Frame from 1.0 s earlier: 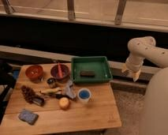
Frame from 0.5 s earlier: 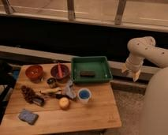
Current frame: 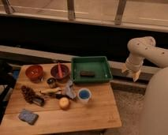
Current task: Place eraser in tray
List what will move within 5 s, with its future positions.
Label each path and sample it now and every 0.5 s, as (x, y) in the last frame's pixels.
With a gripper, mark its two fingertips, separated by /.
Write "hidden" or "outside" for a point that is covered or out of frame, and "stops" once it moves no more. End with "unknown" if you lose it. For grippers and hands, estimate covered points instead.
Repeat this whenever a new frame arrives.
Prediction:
robot's right gripper: (124, 72)/(137, 81) (124, 72)/(137, 81) (124, 72)/(137, 81) (126, 71)/(139, 81) (113, 63)/(126, 72) (98, 60)/(111, 67) (98, 60)/(111, 67) (87, 61)/(99, 67) (79, 66)/(92, 71) (84, 64)/(96, 68) (87, 65)/(99, 70)

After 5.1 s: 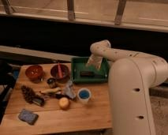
dark rectangular eraser: (87, 74) (87, 74) (87, 74) (86, 74) (85, 75) (85, 72) (88, 65) (90, 63) (91, 66) (89, 71) (88, 73)
robot's right gripper: (88, 65)/(99, 70) (88, 69)/(100, 73) (88, 70)/(99, 75) (88, 72)/(96, 76) (91, 73)/(92, 74) (92, 68)/(93, 68) (95, 61)/(95, 62) (98, 55)/(99, 56) (98, 61)/(99, 61) (95, 66)/(98, 67) (91, 66)/(100, 72)

